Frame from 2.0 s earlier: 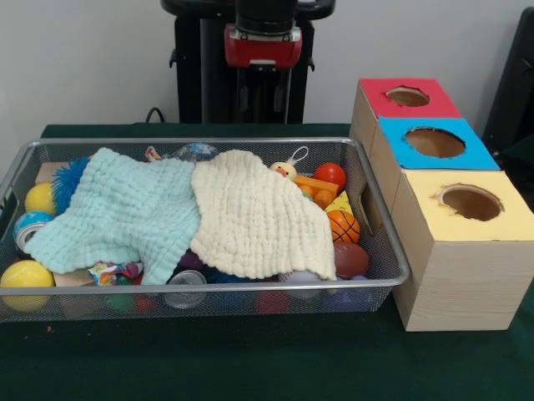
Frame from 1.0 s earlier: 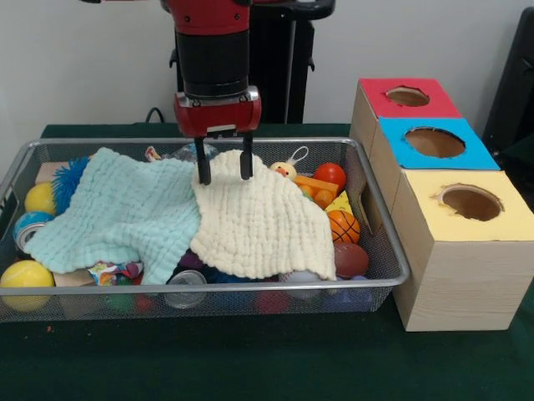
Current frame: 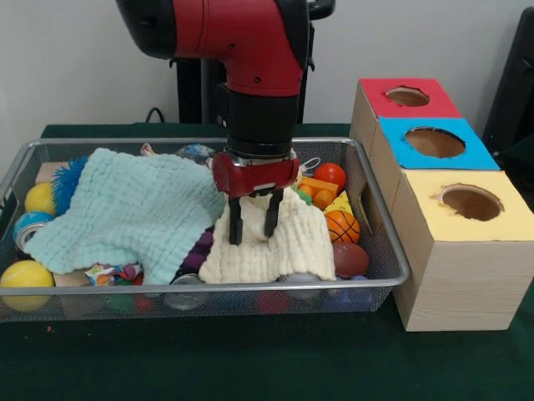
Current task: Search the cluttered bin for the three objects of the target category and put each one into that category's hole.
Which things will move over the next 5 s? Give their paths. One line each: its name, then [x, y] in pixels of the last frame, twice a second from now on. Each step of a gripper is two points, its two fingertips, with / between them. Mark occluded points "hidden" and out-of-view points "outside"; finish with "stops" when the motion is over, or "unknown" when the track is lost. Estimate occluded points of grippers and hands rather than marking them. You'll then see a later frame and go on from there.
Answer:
cream cloth: [264, 229] [268, 223] [268, 221] [277, 196] [296, 157] [311, 152] [313, 165] stops
robot gripper: [235, 244]/[269, 236] [245, 239]/[254, 240] [240, 222]/[252, 222] [266, 158]/[277, 157] [310, 120]/[321, 117] [330, 109]/[348, 103] [328, 128]/[361, 115] [319, 135]/[351, 124] [281, 143]/[313, 133] [211, 153]/[250, 145] [172, 190]/[212, 182]

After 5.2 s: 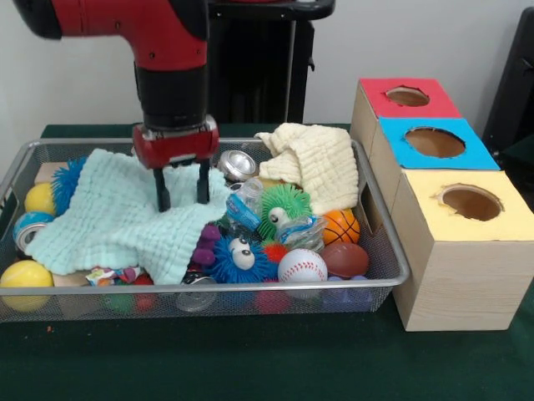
mint green cloth: [131, 216] [128, 222] [134, 215] [174, 176] [240, 164] [285, 179] [288, 187] stops
crumpled polka-dot paper: [170, 179] [179, 186] [174, 172] hidden hidden [240, 154] [240, 155] [240, 155] [240, 155] [243, 156] [250, 155]
robot gripper: [164, 211]/[204, 203] [164, 231]/[190, 227] [181, 205]/[196, 199] [216, 137]/[231, 130] [271, 119]/[286, 112] [313, 146]/[333, 134] [314, 159]/[343, 145] [283, 144]/[315, 132] [235, 122]/[267, 112] [223, 139]/[255, 128] [246, 171]/[270, 162]

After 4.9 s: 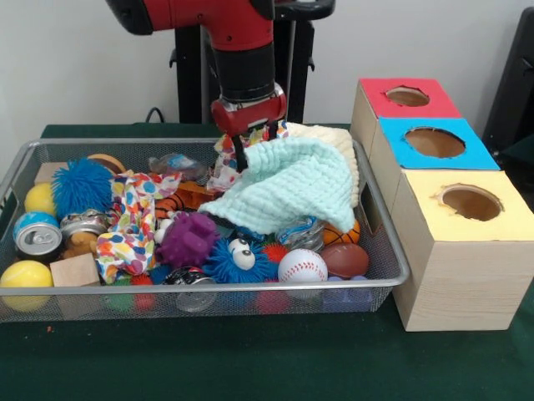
mint green cloth: [288, 185] [288, 184] [286, 174] [285, 183] stops
crumpled polka-dot paper: [249, 156] [253, 151] [240, 89] [263, 24] [334, 38] [411, 66] [426, 72] [440, 96] [451, 119] [470, 147] [464, 178]
robot gripper: [244, 173]/[272, 161] [253, 166]/[264, 163] [238, 99]/[249, 97] [261, 27]/[273, 27] [330, 49]/[342, 49] [403, 76]/[415, 76] [416, 82]/[428, 82] [431, 105]/[443, 105] [441, 128]/[456, 129] [462, 155]/[477, 156] [457, 185]/[471, 186]

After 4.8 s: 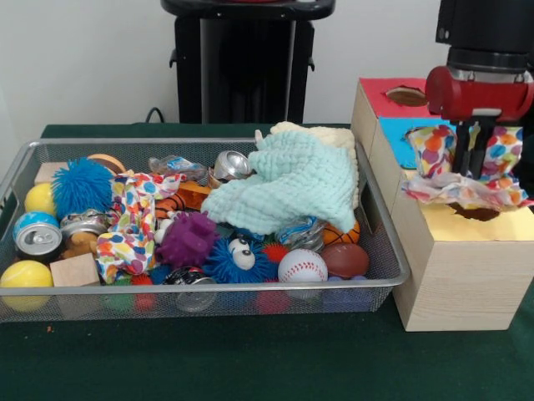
crumpled polka-dot paper: [468, 170] [455, 195] [454, 195] [460, 202] [460, 204] [454, 194] [453, 193] [454, 195] [468, 204] [485, 216] [503, 222]
robot gripper: [459, 178]/[474, 179] [452, 202]/[466, 202] [451, 203]/[465, 203] [444, 211]/[489, 205] [442, 212]/[493, 205] [440, 199]/[462, 197] [439, 196]/[454, 196] [441, 199]/[456, 199] [451, 210]/[467, 208] [474, 223]/[491, 221] [496, 230]/[511, 229]

